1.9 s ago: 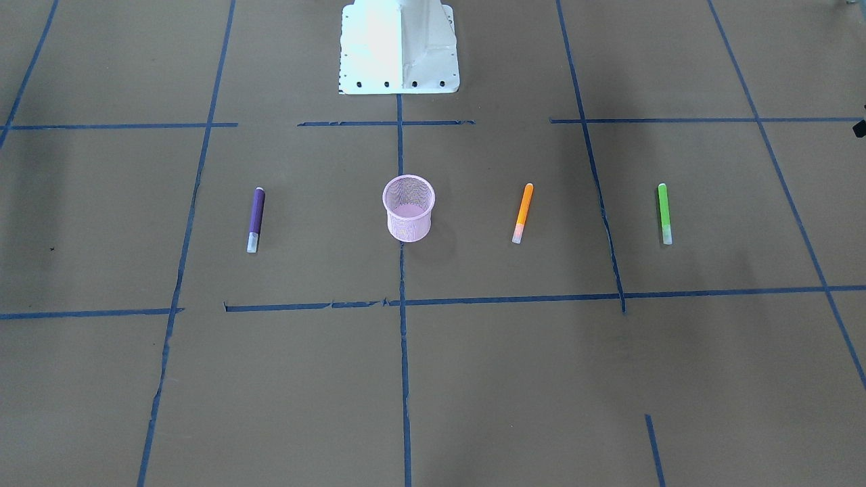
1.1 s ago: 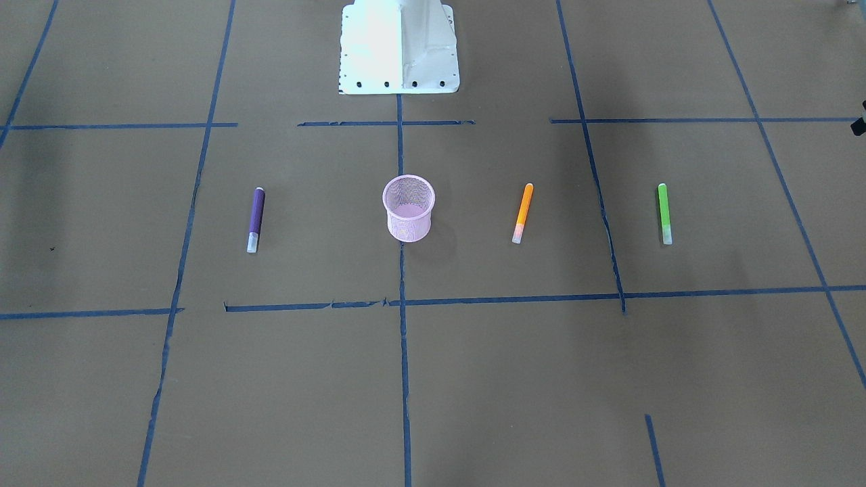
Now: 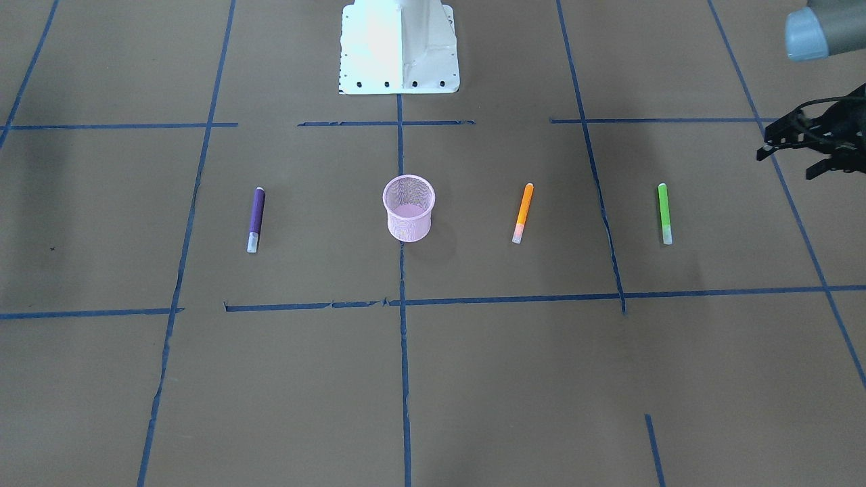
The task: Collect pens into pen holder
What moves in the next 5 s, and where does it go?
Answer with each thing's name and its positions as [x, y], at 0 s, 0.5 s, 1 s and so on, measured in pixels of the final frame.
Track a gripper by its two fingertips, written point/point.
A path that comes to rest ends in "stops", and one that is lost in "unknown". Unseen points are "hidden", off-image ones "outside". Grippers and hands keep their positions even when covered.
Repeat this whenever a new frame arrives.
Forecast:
green pen: [664, 214] [664, 214] [664, 214] [664, 214] [664, 214] [656, 216] [645, 218] [589, 213] [512, 205] [475, 198] [443, 191]
robot's left gripper: [802, 175]/[757, 158] [717, 206]/[676, 187] [705, 221]/[664, 207] [696, 229]/[655, 218] [685, 228]/[651, 219] [675, 225]/[654, 220] [657, 226]/[649, 223] [601, 227]/[592, 222] [512, 216]/[503, 211] [432, 204]/[423, 200] [412, 196]/[402, 192]

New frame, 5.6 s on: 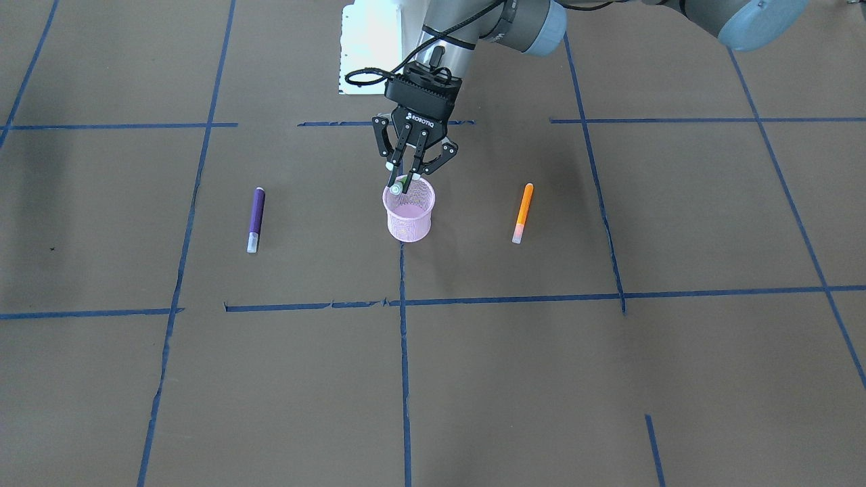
green pen: [403, 183] [406, 193] [408, 203] [410, 211] stops
robot's left gripper: [405, 191]/[392, 186] [424, 193]/[377, 174] [478, 217]/[427, 195] [591, 242]/[539, 219] [608, 244]/[556, 221] stops
robot's right gripper: outside outside outside outside outside outside outside outside outside outside [35, 252]/[25, 257]

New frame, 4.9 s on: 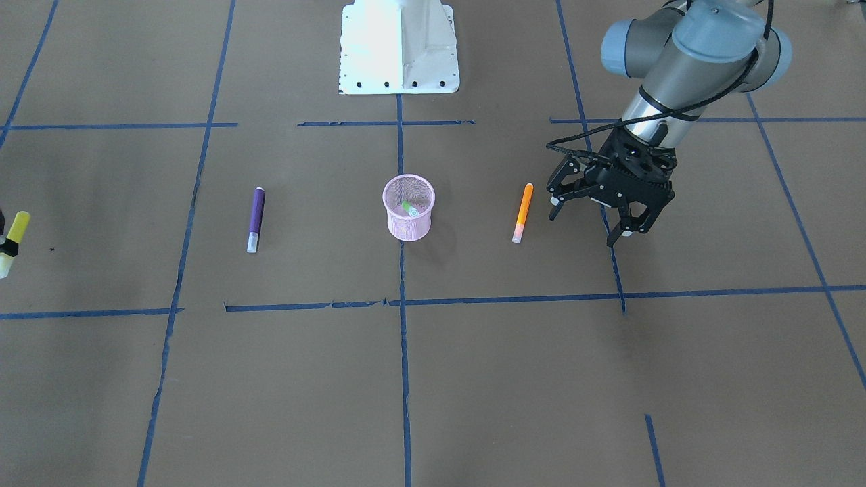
yellow pen: [12, 243] [166, 232] [261, 216] [353, 200] [384, 196] [402, 196] [405, 211] stops
robot's left gripper: [606, 242]/[554, 218] [605, 245]/[554, 221] [604, 247]/[553, 224] [603, 248]/[552, 225] [604, 250]/[553, 227] [603, 250]/[552, 228] [598, 248]/[547, 227] [556, 237]/[512, 219] [542, 224]/[500, 209] [541, 225]/[504, 210] [529, 223]/[516, 218]
robot's right gripper: [17, 254]/[7, 258] [166, 240]/[155, 245] [303, 212]/[292, 216] [365, 201]/[354, 204] [398, 193]/[388, 195] [409, 192]/[400, 194] [422, 182]/[394, 189] [402, 170]/[350, 186] [331, 193]/[275, 209] [300, 200]/[243, 216] [298, 201]/[242, 216]

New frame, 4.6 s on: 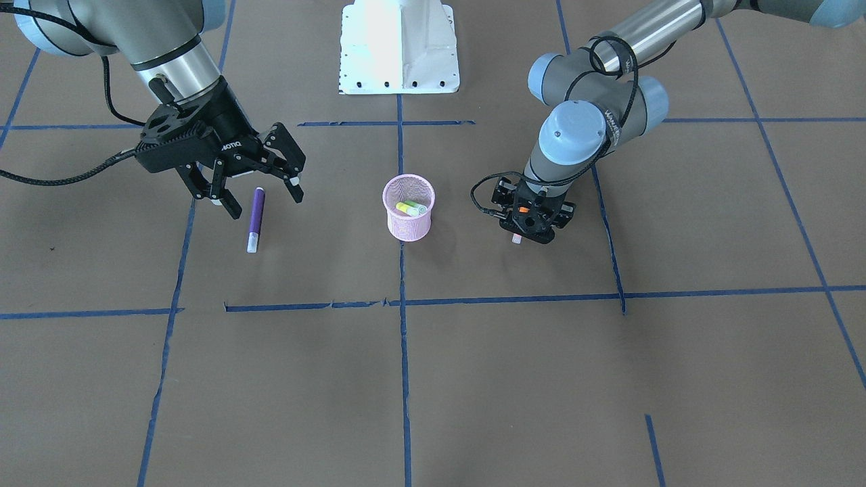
orange pen: [522, 212] [513, 210] [504, 208] [476, 200] [432, 188] [411, 191] [396, 199] stops
robot's left gripper: [540, 225]/[505, 211] [528, 223]/[517, 219] [514, 222]/[505, 218] [476, 207]/[467, 202] [430, 196]/[421, 191] [417, 199]/[408, 195] [427, 205]/[403, 193] [446, 204]/[399, 181] [495, 231]/[446, 209] [516, 245]/[467, 225] [519, 245]/[470, 226]
robot's right gripper: [299, 201]/[243, 216] [298, 201]/[242, 216] [293, 202]/[236, 217] [268, 203]/[211, 220] [258, 209]/[201, 225] [256, 212]/[199, 228] [256, 212]/[199, 228] [252, 215]/[197, 229] [272, 219]/[223, 227] [271, 222]/[228, 226] [276, 218]/[235, 219]

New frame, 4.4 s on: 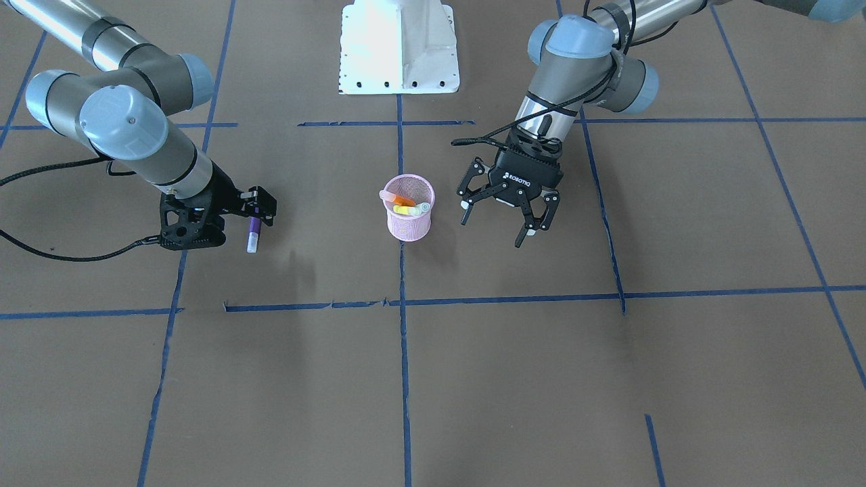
purple pen: [256, 219] [256, 219] [256, 219] [261, 217] [287, 206] [314, 195] [340, 184] [377, 178] [403, 177] [403, 185] [403, 192]
robot's left gripper: [514, 244]/[465, 223] [518, 245]/[470, 226] [521, 245]/[472, 225] [520, 243]/[471, 223] [520, 243]/[471, 223] [525, 243]/[476, 223] [561, 242]/[511, 224] [568, 244]/[518, 226] [568, 245]/[519, 228] [568, 244]/[518, 226] [588, 245]/[540, 227]
robot's right gripper: [272, 222]/[227, 226] [276, 219]/[234, 220] [275, 218]/[238, 219] [270, 222]/[245, 223] [262, 225]/[254, 225] [290, 214]/[281, 215] [348, 189]/[338, 191] [400, 170]/[390, 173] [409, 179]/[399, 181] [417, 176]/[394, 182] [425, 151]/[374, 170]

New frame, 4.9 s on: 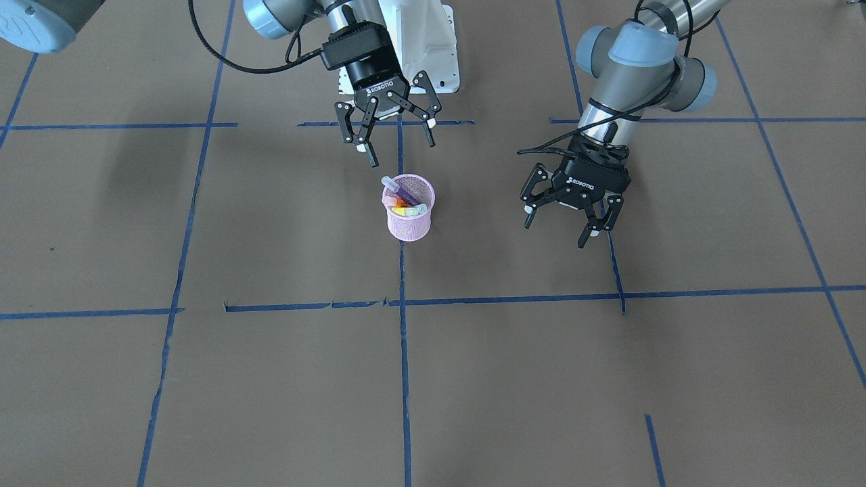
robot's left gripper: [579, 245]/[530, 227] [664, 251]/[615, 231] [793, 245]/[737, 223] outside/[857, 191] outside outside outside outside outside outside outside
robot's right gripper: [428, 153]/[380, 170] [345, 190]/[291, 208] [150, 241]/[90, 257] outside outside outside outside outside outside outside outside

